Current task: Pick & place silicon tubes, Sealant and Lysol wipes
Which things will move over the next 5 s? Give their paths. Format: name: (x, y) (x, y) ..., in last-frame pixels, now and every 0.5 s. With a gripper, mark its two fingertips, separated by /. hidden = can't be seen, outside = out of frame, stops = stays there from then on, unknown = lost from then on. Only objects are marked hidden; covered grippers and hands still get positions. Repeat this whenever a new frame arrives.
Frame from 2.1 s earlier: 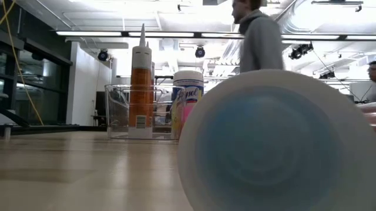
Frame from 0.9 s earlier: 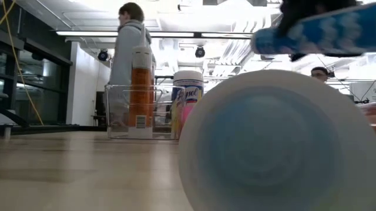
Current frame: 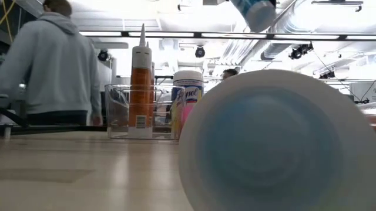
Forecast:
blue and white silicone tube: (251, 7) (227, 38) (221, 78) hidden hidden hidden hidden hidden hidden hidden hidden
clear plastic bin: (145, 112) (145, 112) (145, 112) (145, 112) (145, 112) (145, 112) (143, 112) (136, 112) stops
robot's right gripper: outside (203, 24)/(210, 37) (202, 74)/(213, 83) (203, 96)/(215, 105) (206, 104)/(219, 112) (203, 115)/(217, 123) (201, 114)/(217, 123) (198, 109)/(215, 119) (203, 87)/(219, 99) (222, 43)/(233, 61) outside/(264, 21)

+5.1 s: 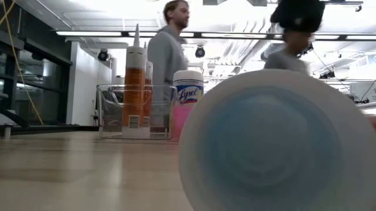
blue and white silicone tube: (276, 154) (276, 154) (276, 154) (276, 154) (275, 154) (281, 152) (318, 145) (323, 141) stops
robot's right gripper: outside/(272, 16) outside/(292, 14) (233, 7)/(268, 50) (224, 51)/(272, 79) (230, 86)/(288, 106) (215, 133)/(274, 149) (257, 160)/(315, 167) (281, 165)/(339, 167) (275, 164)/(332, 167) (270, 163)/(323, 166) (272, 164)/(320, 166)

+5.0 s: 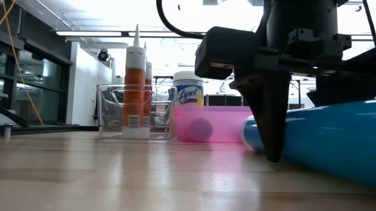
blue and white silicone tube: (322, 140) (320, 139) (316, 139) (311, 133) (303, 105) (298, 45) (316, 8) (319, 5) (281, 20) (271, 31) (251, 40)
robot's right gripper: (272, 164)/(320, 166) (272, 163)/(316, 166) (271, 163)/(313, 165) (266, 162)/(305, 165) (233, 112)/(268, 123) (230, 58)/(259, 76) outside/(261, 7) outside/(274, 13) (253, 30)/(259, 33) (250, 34)/(256, 38) (232, 39)/(239, 52)

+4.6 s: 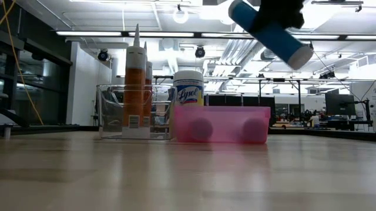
blue and white silicone tube: (200, 130) (200, 130) (200, 130) (200, 130) (200, 130) (200, 130) (200, 130) (196, 130) (192, 130) (198, 130) (201, 130)
blue and white silicone tube: (270, 33) (247, 42) (239, 48) (228, 63) (222, 87) (224, 97) (226, 106) (226, 118) (226, 130) stops
robot's right gripper: (249, 34)/(255, 41) (227, 36)/(235, 50) (225, 46)/(234, 59) (207, 63)/(219, 70) (211, 93)/(226, 98) (213, 102)/(227, 107) (210, 108)/(225, 114) (207, 107)/(226, 114) (203, 102)/(223, 110) (216, 64)/(231, 79) (304, 16)/(307, 50)

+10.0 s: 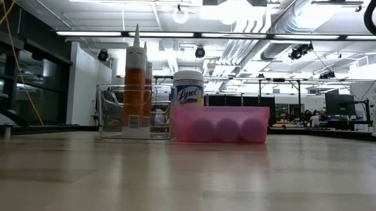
orange and white sealant tube: (375, 135) (373, 135) (370, 137) (351, 94) (330, 60) (305, 37) (263, 32) (234, 24) (218, 32) (205, 44) (194, 54)
robot's right gripper: outside outside outside outside (310, 40)/(319, 64) outside/(264, 15) outside/(232, 7) outside/(215, 1) outside/(218, 4) (207, 19)/(208, 29) (181, 25)/(184, 33)

